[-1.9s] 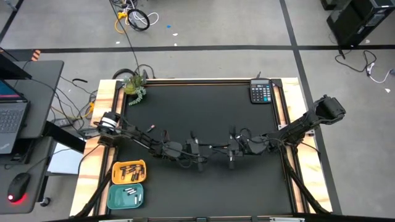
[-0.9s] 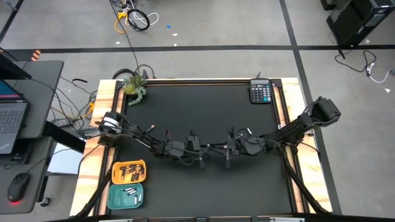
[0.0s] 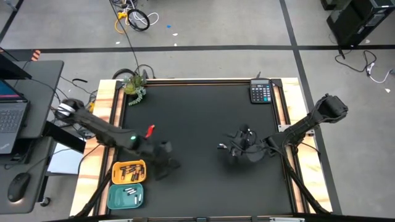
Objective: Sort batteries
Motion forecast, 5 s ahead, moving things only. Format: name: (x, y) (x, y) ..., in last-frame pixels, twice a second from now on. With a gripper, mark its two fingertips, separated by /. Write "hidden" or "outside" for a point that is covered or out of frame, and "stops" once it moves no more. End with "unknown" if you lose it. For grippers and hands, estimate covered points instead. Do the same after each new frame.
black and copper battery: (223, 147) (223, 147) (223, 147) (223, 147) (223, 147) (223, 148) (222, 148) (216, 148) (213, 150) stops
silver battery: (222, 145) (222, 145) (222, 145) (222, 145) (222, 145) (222, 138) (222, 128) stops
left gripper: (178, 164)/(178, 166) (137, 193)/(135, 194) (133, 196)/(128, 198) (145, 183)/(138, 189) (162, 158)/(157, 167) (169, 143)/(165, 153) (172, 136)/(170, 147) (194, 143)/(194, 153) (207, 146)/(208, 155) (211, 147)/(210, 155) (211, 146)/(210, 155)
right gripper: (225, 134)/(222, 144) (226, 133)/(221, 143) (224, 131)/(221, 142) (224, 132)/(222, 142) (225, 138)/(223, 148) (223, 143)/(222, 151) (222, 146)/(221, 150) (216, 147)/(216, 150) (213, 148)/(213, 152) stops

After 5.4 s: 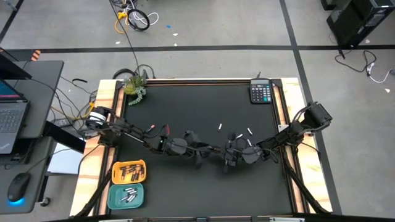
black and copper battery: (211, 148) (211, 148) (211, 148) (210, 147) (210, 147) hidden hidden hidden hidden (138, 178) (138, 178)
left gripper: (212, 145)/(210, 154) (212, 145)/(211, 152) (212, 145)/(211, 151) (212, 146)/(211, 150) (212, 146)/(211, 149) (185, 156)/(184, 159) (159, 166)/(157, 169) (140, 171)/(138, 174) (149, 155)/(148, 161) (159, 138)/(158, 147) (172, 136)/(171, 147)
right gripper: (212, 147)/(212, 150) (212, 147)/(212, 150) (212, 147)/(211, 151) (212, 146)/(211, 151) (213, 145)/(211, 152) (214, 139)/(212, 147) (215, 133)/(214, 141) (218, 129)/(217, 137) (232, 134)/(230, 140) (245, 140)/(243, 144) (246, 144)/(244, 146)

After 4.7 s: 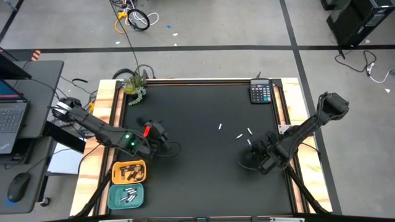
silver battery: (249, 143) (242, 145) (234, 147) (226, 150) (220, 153) (215, 154) (208, 152) hidden hidden hidden (139, 200)
left gripper: (162, 131)/(162, 142) (178, 139)/(178, 150) (194, 147)/(194, 158) (208, 153)/(208, 163) (213, 150)/(212, 161) (217, 150)/(215, 157) (210, 150)/(210, 154) (178, 165)/(177, 168) (148, 187)/(146, 189) (140, 198)/(135, 201) (153, 180)/(146, 188)
right gripper: (251, 142)/(248, 145) (243, 145)/(241, 147) (235, 147)/(234, 149) (228, 149)/(227, 152) (221, 152)/(221, 155) (216, 153)/(216, 156) (217, 151)/(217, 157) (219, 141)/(219, 150) (220, 131)/(219, 142) (220, 127)/(218, 137) (225, 126)/(222, 136)

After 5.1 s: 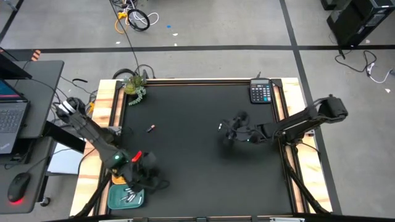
silver battery: hidden (239, 136) (239, 136) (238, 136) (235, 137) (223, 144) (216, 154) stops
left gripper: (156, 176)/(149, 184) (170, 148)/(167, 158) (175, 146)/(171, 157) (179, 145)/(176, 156) (188, 147)/(186, 159) (204, 152)/(204, 163) (212, 150)/(211, 158) stops
right gripper: (226, 126)/(223, 136) (241, 133)/(239, 141) (241, 134)/(239, 140) (240, 134)/(239, 139) (236, 136)/(236, 138) (224, 143)/(224, 146) (217, 153)/(217, 155) (215, 153)/(215, 156) stops

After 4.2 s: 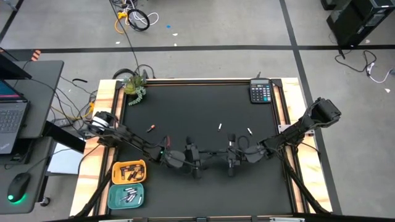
silver battery: (212, 154) (212, 154) (213, 154) (214, 154) hidden hidden hidden (134, 201) stops
left gripper: (212, 152)/(211, 157) (212, 152)/(212, 156) (213, 152)/(213, 155) (214, 152)/(214, 155) (180, 168)/(178, 170) (146, 183)/(143, 185) (141, 196)/(136, 199) (157, 173)/(152, 181) (172, 140)/(169, 152) (174, 130)/(172, 142) (175, 130)/(174, 142)
right gripper: (214, 152)/(214, 155) (214, 152)/(214, 156) (214, 151)/(215, 157) (214, 151)/(215, 158) (221, 138)/(220, 146) (228, 126)/(225, 135) (224, 122)/(221, 131) (225, 123)/(223, 133) (229, 125)/(227, 134) (222, 125)/(219, 133) (222, 127)/(218, 132)

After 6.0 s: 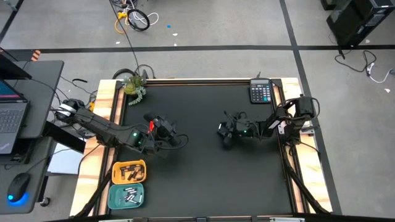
silver battery: (220, 128) (216, 133) (213, 139) (210, 144) (208, 146) (205, 147) (204, 147) hidden hidden hidden hidden
left gripper: (175, 125)/(175, 137) (183, 131)/(184, 142) (191, 136)/(192, 146) (199, 140)/(200, 151) (205, 142)/(205, 152) (206, 143)/(205, 149) (194, 152)/(193, 156) (164, 175)/(162, 178) (134, 199)/(131, 200) (140, 193)/(134, 197) (148, 184)/(140, 191)
right gripper: (221, 128)/(218, 131) (218, 134)/(215, 137) (214, 140)/(213, 143) (211, 144)/(210, 147) (209, 147)/(207, 150) (207, 148)/(204, 153) (206, 144)/(202, 151) (206, 132)/(201, 140) (206, 120)/(201, 129) (205, 123)/(203, 130) (206, 129)/(205, 132)

